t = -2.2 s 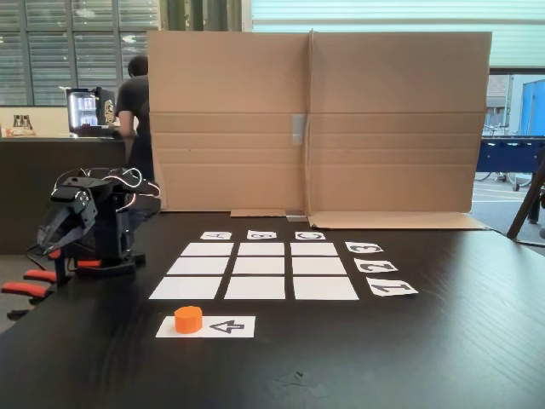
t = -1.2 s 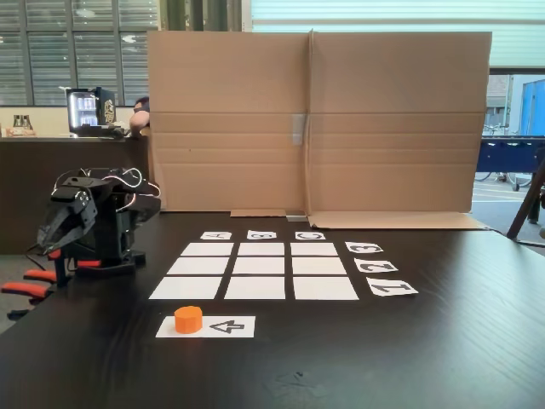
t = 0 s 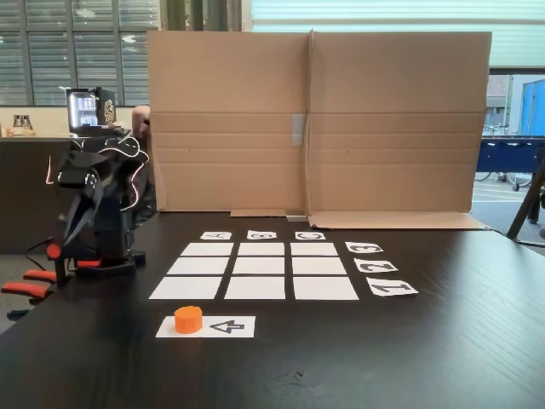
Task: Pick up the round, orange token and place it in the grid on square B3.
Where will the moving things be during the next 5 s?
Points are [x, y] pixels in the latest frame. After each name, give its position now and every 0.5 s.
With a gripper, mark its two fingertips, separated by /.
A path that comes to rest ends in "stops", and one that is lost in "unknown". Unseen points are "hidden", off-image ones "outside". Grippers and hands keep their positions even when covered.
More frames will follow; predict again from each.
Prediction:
round orange token: [188, 320] [188, 320] [188, 320] [188, 320] [188, 320] [188, 320] [188, 320] [188, 320] [187, 320] [191, 299] [205, 248]
gripper: [62, 246]/[62, 246] [79, 240]/[66, 231] [90, 244]/[90, 251] [97, 264]/[119, 277] [114, 276]/[172, 286] [149, 291]/[217, 302] [164, 302]/[234, 313] [172, 309]/[243, 320] [175, 326]/[200, 330] [178, 322]/[192, 323] [195, 263]/[209, 261]

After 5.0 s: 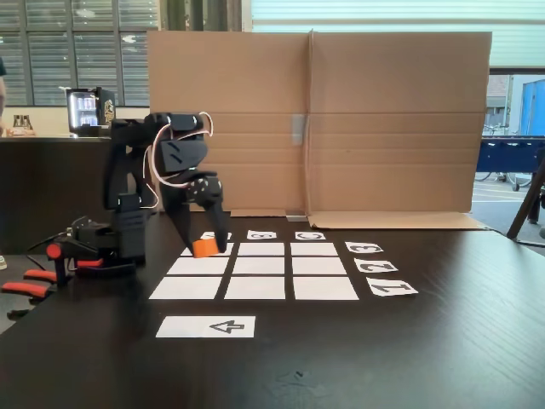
round orange token: [205, 248] [253, 196] [263, 199] [259, 219] [257, 236] [256, 243] stops
gripper: [195, 263]/[209, 261] [259, 202]/[270, 197] [253, 197]/[262, 193] [250, 230]/[260, 228] [248, 243]/[257, 243] [248, 249]/[258, 249] [242, 244]/[276, 243] [224, 217]/[280, 192] [180, 210]/[211, 144] [75, 259]/[68, 228] [64, 260]/[64, 260]

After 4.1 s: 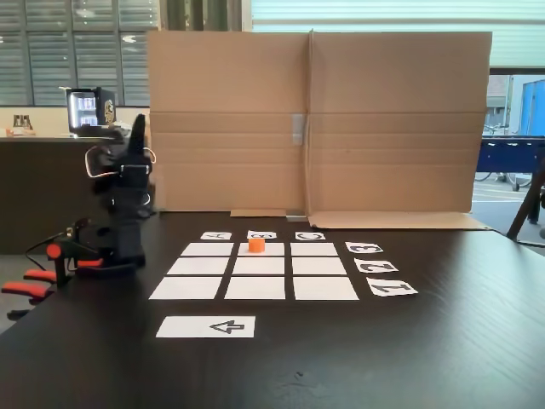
gripper: [149, 212]/[165, 142] [69, 261]/[65, 245] [64, 260]/[64, 260] stops

